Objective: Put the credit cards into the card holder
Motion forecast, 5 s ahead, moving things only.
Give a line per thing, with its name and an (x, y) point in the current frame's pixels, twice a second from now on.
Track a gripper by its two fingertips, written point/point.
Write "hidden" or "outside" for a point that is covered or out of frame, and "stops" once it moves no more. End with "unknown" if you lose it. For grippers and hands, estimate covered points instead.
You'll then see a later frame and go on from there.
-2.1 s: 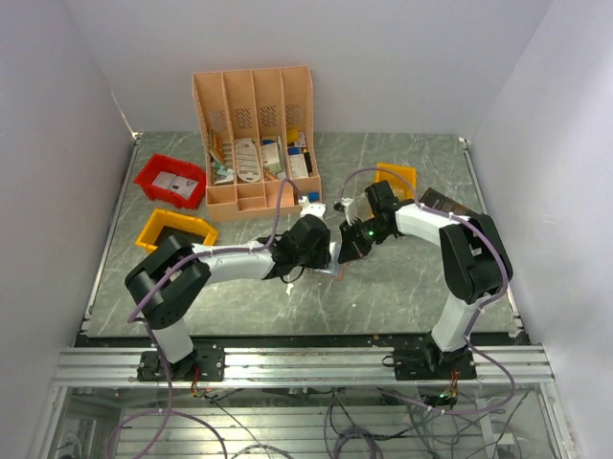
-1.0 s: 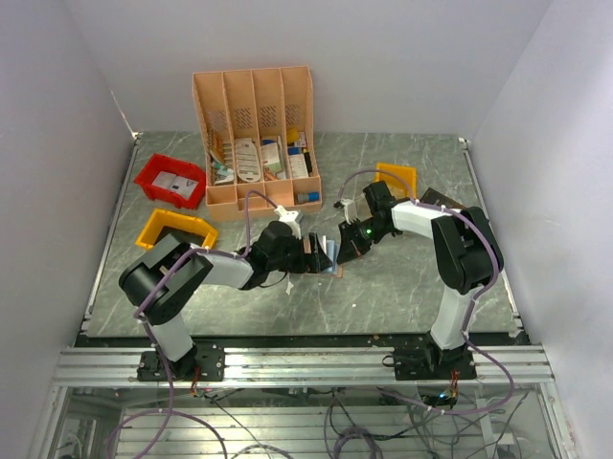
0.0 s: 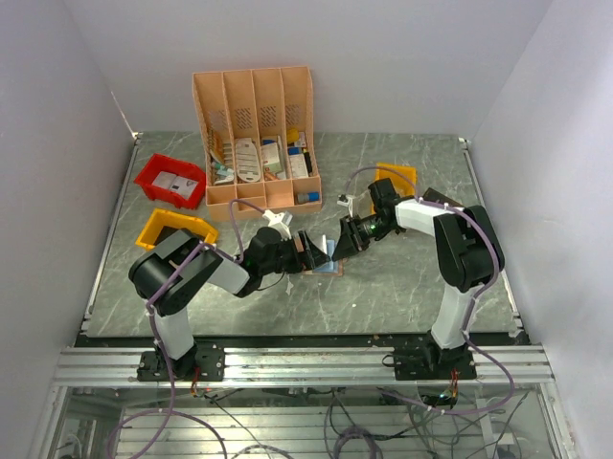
robot's left gripper: (312, 262)/(329, 259) (312, 262)/(329, 259) (313, 262)/(330, 260) (313, 263)/(328, 261) (309, 270)/(324, 268) (298, 267)/(316, 265) (298, 257)/(304, 257) (321, 265)/(324, 265) (307, 267)/(316, 267) (308, 269)/(309, 269) (309, 267)/(309, 267)
robot's right gripper: (333, 258)/(335, 256) (330, 261)/(333, 260) (327, 260)/(329, 259) (323, 259)/(325, 259) (315, 260)/(316, 260) (307, 261)/(309, 261) (305, 260)/(307, 259) (310, 256)/(311, 256) (322, 254)/(322, 254) (327, 258)/(330, 254) (334, 253)/(337, 250)

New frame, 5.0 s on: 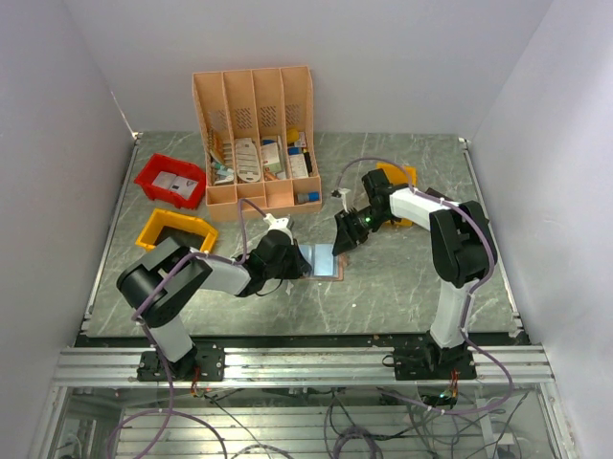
robot's left gripper: (309, 267)/(309, 267) (312, 266)/(312, 266) (314, 266)/(314, 266) (315, 267)/(315, 267) (316, 270)/(317, 270) (299, 275)/(303, 274) (311, 269)/(312, 269) (308, 271)/(308, 271) (309, 266)/(311, 266) (315, 262)/(331, 264) (312, 265)/(332, 269)
robot's right gripper: (333, 254)/(337, 251) (329, 258)/(333, 255) (333, 256)/(337, 252) (328, 258)/(332, 255) (318, 260)/(321, 259) (309, 260)/(310, 260) (299, 262)/(300, 262) (311, 257)/(311, 256) (326, 248)/(328, 245) (336, 250)/(338, 247) (337, 250)/(339, 247)

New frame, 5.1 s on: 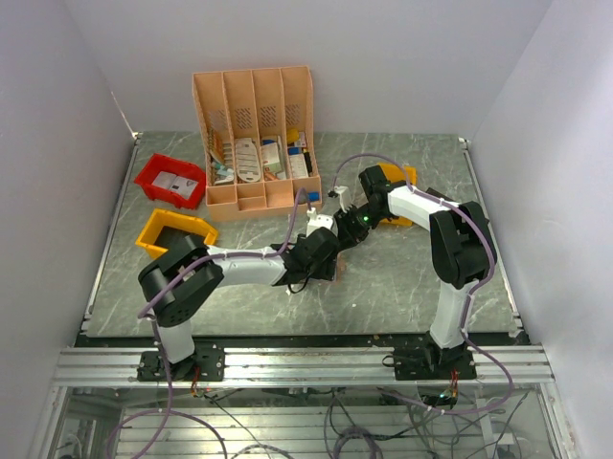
robot's left gripper: (313, 265)/(332, 269) (313, 264)/(327, 267) (313, 267)/(314, 267) (304, 267)/(307, 266) (287, 262)/(296, 260) (305, 250)/(306, 250) (313, 259)/(335, 264) (309, 266)/(329, 273) (313, 266)/(327, 271) (310, 269)/(317, 270) (309, 270)/(317, 270)
robot's right gripper: (337, 250)/(339, 247) (336, 250)/(338, 247) (335, 248)/(336, 245) (331, 253)/(333, 250) (319, 259)/(320, 257) (310, 261)/(310, 260) (334, 242)/(335, 242) (335, 244)/(335, 244) (335, 245)/(335, 245) (333, 247)/(333, 246) (324, 254)/(324, 253)

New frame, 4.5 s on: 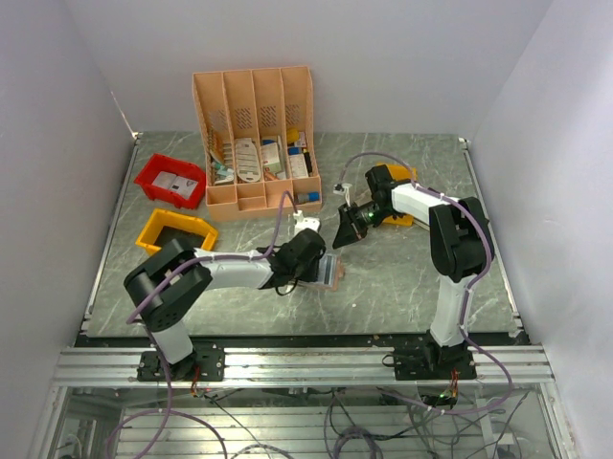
robot's left gripper: (310, 269)/(318, 270) (309, 270)/(317, 270) (312, 269)/(315, 269) (311, 270)/(313, 269) (308, 269)/(318, 268) (299, 265)/(309, 265) (302, 256)/(306, 256) (295, 280)/(296, 280) (286, 266)/(293, 266) (281, 255)/(299, 257) (283, 254)/(302, 257)
robot's right gripper: (333, 247)/(334, 246) (324, 254)/(325, 253) (320, 256)/(321, 255) (323, 252)/(324, 251) (316, 256)/(316, 255) (311, 262)/(311, 261) (295, 281)/(295, 280) (302, 270)/(303, 269) (336, 229)/(342, 206) (383, 202)/(390, 175) (391, 195)/(392, 191)

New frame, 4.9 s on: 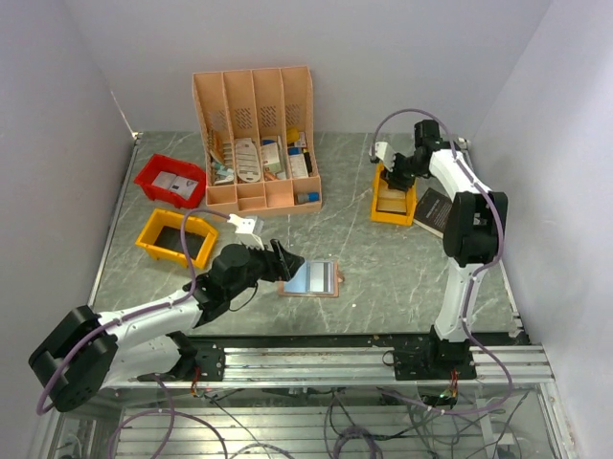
yellow bin with gold cards: (394, 194) (392, 202) (379, 221) (374, 229) stops
gold credit card: (392, 194) hidden (375, 228) stops
robot's left gripper: (283, 254)/(302, 257) (283, 255)/(301, 257) (283, 256)/(301, 258) (292, 256)/(307, 257) (338, 259)/(346, 259) (350, 263)/(357, 263) stops
robot's right gripper: (389, 188)/(391, 179) (389, 218)/(389, 217) (358, 237)/(358, 237) (364, 222)/(365, 218) (367, 238)/(371, 229) (366, 241)/(371, 232) (365, 241)/(367, 237) (362, 243)/(363, 241) (364, 246)/(366, 244) (361, 245)/(362, 244) (358, 249)/(358, 249)

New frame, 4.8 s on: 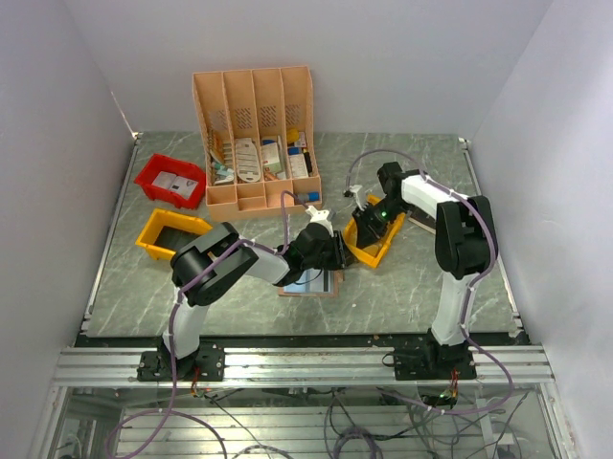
gold credit card: (374, 230) (372, 229) (371, 228) (370, 227) (370, 222) (369, 217) (358, 203) (354, 191) (351, 213) (350, 252) (359, 245)
robot's left gripper: (350, 259)/(357, 259) (347, 258)/(354, 258) (338, 251)/(346, 252) (330, 257)/(338, 258) (329, 258)/(337, 258) (307, 246)/(322, 247) (294, 236)/(305, 235) (307, 229)/(311, 224) (299, 235)/(305, 234) (285, 246)/(295, 245) (284, 249)/(295, 248)
robot's right gripper: (358, 248)/(359, 246) (361, 238)/(361, 237) (363, 229)/(363, 229) (364, 231)/(364, 230) (364, 230)/(365, 230) (372, 209)/(372, 209) (359, 203)/(359, 203) (356, 186)/(356, 187) (349, 217)/(349, 216) (350, 249)/(350, 248) (357, 242)/(358, 242)

